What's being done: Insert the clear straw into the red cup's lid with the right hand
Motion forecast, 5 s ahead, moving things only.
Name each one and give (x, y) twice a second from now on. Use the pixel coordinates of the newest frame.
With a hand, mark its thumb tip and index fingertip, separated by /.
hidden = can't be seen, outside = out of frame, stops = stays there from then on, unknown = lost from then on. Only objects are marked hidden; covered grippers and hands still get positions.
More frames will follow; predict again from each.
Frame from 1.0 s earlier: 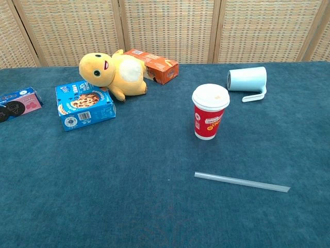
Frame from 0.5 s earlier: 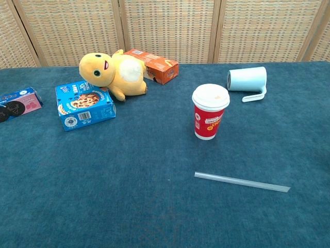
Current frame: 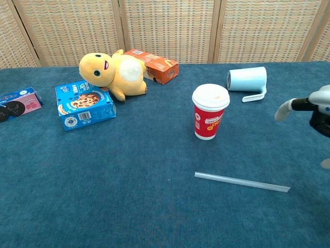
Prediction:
clear plastic straw: (242, 182) (242, 182) (242, 182) (242, 182) (242, 182) (243, 182) (244, 183) (243, 182) (232, 160) (212, 110) (207, 47)
right robot hand: (322, 164)/(278, 119) (249, 192)/(223, 156) (224, 183)/(213, 158) (213, 179)/(210, 163) (210, 182)/(209, 168) (214, 182)/(213, 171) (217, 185)/(215, 177) (217, 186)/(214, 179) (207, 165)/(203, 157) (197, 108)/(191, 101) (193, 28)/(188, 27)

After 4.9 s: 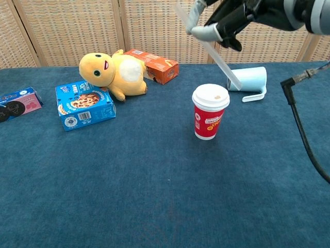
clear plastic straw: (209, 48) (202, 42) (199, 41) (201, 47) (201, 49) (202, 55) (204, 66) (204, 77) (208, 90) (204, 103) (200, 109)
right robot hand: (194, 32)/(189, 30) (188, 16)/(185, 15) (187, 10)/(184, 10) (190, 19)/(187, 18) (191, 25)/(188, 24) (192, 32)/(189, 31) (193, 43)/(189, 42) (197, 56)/(193, 53) (206, 69)/(202, 67) (214, 81)/(206, 78) (217, 89)/(206, 80)

